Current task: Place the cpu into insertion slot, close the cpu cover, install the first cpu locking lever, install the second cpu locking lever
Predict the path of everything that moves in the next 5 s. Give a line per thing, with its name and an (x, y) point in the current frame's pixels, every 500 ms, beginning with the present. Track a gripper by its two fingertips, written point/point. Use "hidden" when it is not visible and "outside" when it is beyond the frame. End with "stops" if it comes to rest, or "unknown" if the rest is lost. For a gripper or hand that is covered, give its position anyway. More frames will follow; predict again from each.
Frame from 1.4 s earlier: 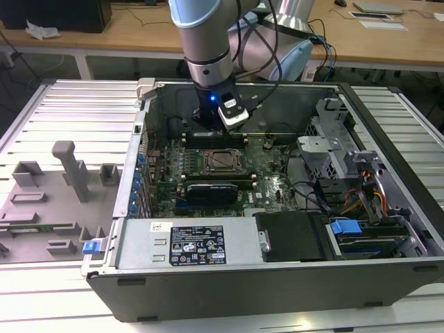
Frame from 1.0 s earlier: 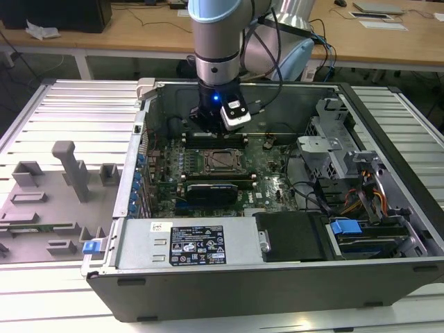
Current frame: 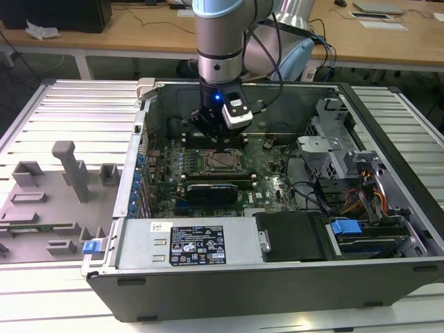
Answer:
gripper: (223, 150)/(222, 150) (224, 155)/(224, 155) (225, 158)/(224, 158) (225, 152)/(225, 152) (225, 150)/(225, 150) (225, 150)/(225, 150) (225, 150)/(225, 150) (226, 152)/(225, 152) (226, 158)/(226, 158) (226, 163)/(225, 163) (222, 165)/(221, 165)

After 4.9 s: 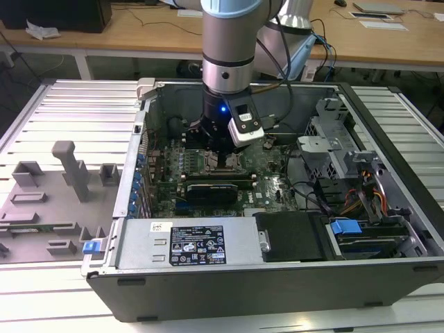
metal CPU locking lever: (214, 157) (213, 158) (212, 159) (211, 159) (211, 160) (210, 161) (208, 161) (207, 162) stops
gripper: (222, 165)/(221, 165) (221, 165)/(221, 165) (221, 165)/(220, 165) (220, 165)/(219, 165) (217, 165)/(216, 165) (214, 168)/(214, 168) (212, 167)/(212, 167) (209, 167)/(208, 167) (206, 169)/(206, 169) stops

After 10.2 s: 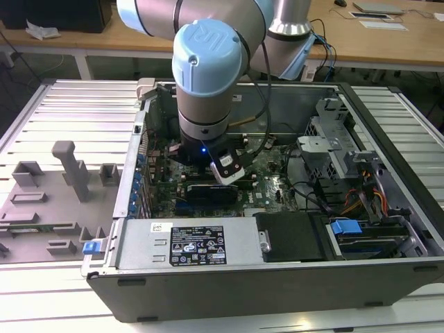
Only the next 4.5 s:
gripper: (202, 170)/(202, 170) (202, 169)/(202, 169) (202, 169)/(202, 169) (203, 163)/(202, 163) (208, 168)/(207, 168) (219, 168)/(219, 168) (224, 166)/(224, 166) (224, 161)/(224, 161) (223, 156)/(223, 156) (224, 154)/(223, 154)

